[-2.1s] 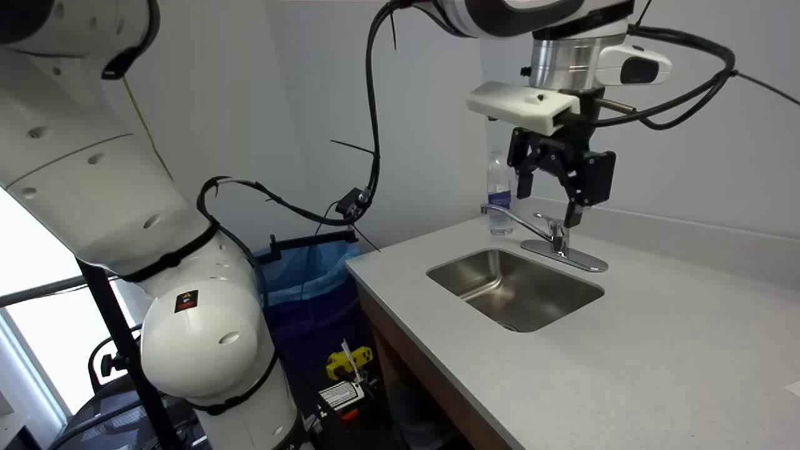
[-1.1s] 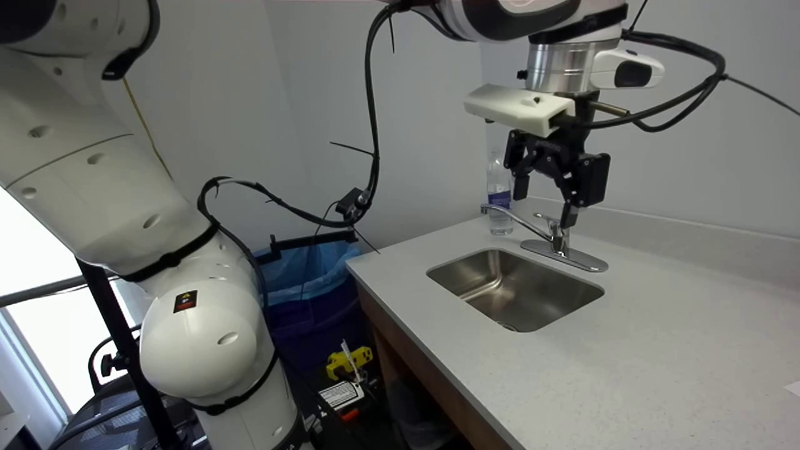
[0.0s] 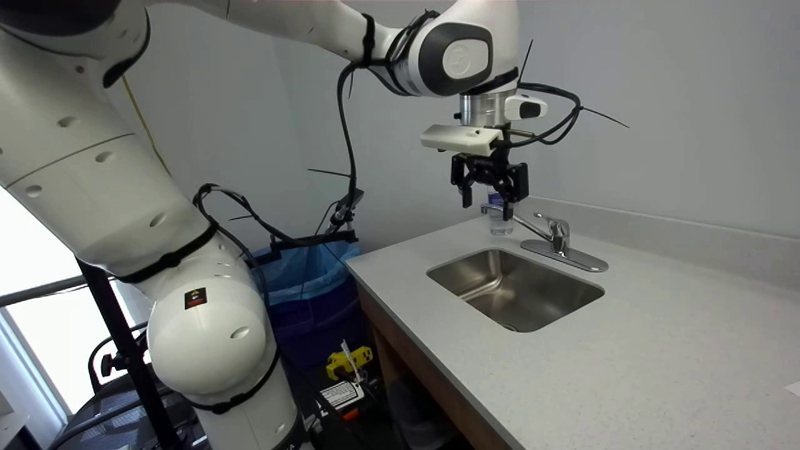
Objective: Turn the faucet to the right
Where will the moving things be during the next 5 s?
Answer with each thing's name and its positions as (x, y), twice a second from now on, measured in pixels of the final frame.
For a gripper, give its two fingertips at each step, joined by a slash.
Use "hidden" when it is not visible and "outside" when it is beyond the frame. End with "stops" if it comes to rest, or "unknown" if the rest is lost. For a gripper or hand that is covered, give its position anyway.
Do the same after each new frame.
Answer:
gripper: (507, 219)/(470, 208) (501, 219)/(464, 209) (501, 219)/(464, 210) (496, 225)/(460, 216) (482, 228)/(451, 220) (489, 211)/(460, 204) (511, 189)/(482, 182) (511, 200)/(484, 193) (513, 207)/(487, 199) (512, 214)/(487, 205) (511, 219)/(486, 210)

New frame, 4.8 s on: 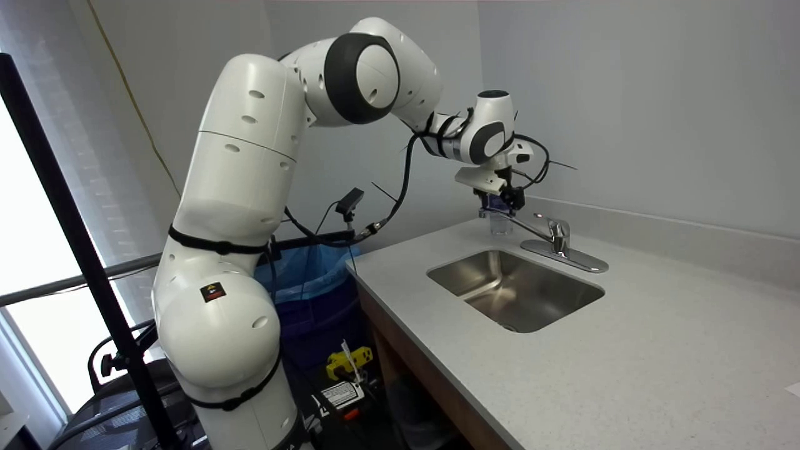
chrome faucet spout: (516, 222) (519, 226) (525, 229) (533, 231) (545, 234) (555, 236) (567, 235) (578, 234) (590, 232) (597, 231) (599, 230)
gripper: (511, 217)/(487, 207) (514, 224)/(487, 216) (514, 227)/(486, 219) (516, 232)/(487, 224) (532, 237)/(501, 228) (546, 237)/(515, 228) (558, 235)/(528, 224) (570, 236)/(539, 226) (585, 234)/(552, 225) (602, 220)/(569, 212) (612, 197)/(578, 191)

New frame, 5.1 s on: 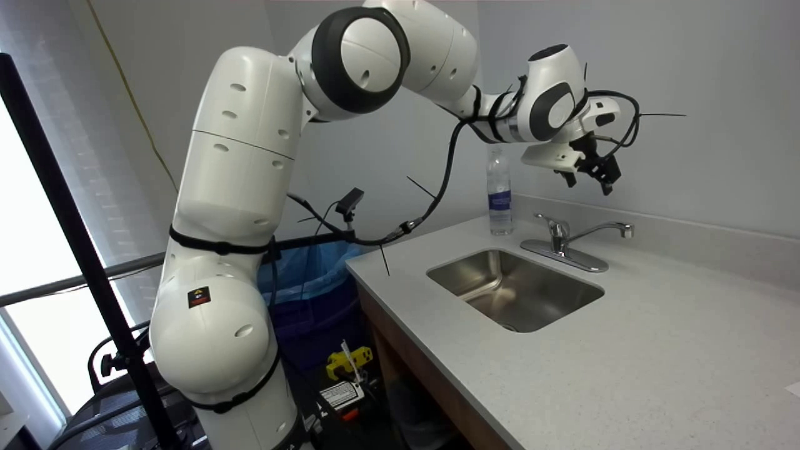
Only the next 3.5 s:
gripper: (607, 193)/(574, 186) (581, 170)/(550, 163) (558, 178)/(526, 170) (545, 188)/(512, 178) (539, 181)/(505, 169) stops

